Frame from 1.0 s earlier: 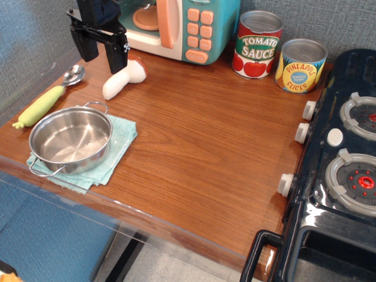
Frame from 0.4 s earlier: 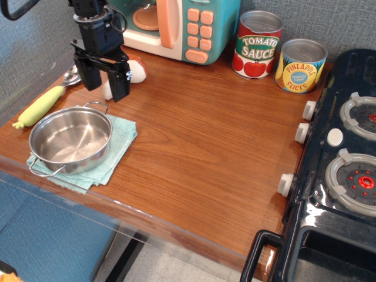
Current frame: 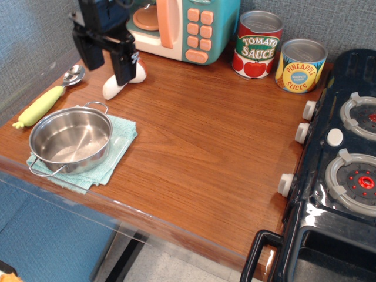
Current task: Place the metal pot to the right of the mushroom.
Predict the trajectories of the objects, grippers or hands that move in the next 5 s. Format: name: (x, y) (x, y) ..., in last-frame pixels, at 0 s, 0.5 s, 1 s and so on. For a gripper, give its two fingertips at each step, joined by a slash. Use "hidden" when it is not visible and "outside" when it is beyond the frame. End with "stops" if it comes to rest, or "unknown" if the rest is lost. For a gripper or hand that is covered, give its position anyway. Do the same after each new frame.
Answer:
metal pot: (71, 140) (71, 140) (71, 140) (71, 141) (76, 144) (86, 140) (132, 115) (167, 108) (180, 97) (181, 98) (182, 100)
black robot gripper: (95, 68)/(125, 84) (93, 113)/(124, 135) (82, 145)/(110, 171) (81, 162)/(99, 183) (89, 164)/(100, 176) (100, 156)/(110, 164) (150, 130)/(158, 137) (184, 123)/(192, 129) (197, 114)/(206, 119) (189, 107)/(207, 118) (180, 101)/(208, 117)

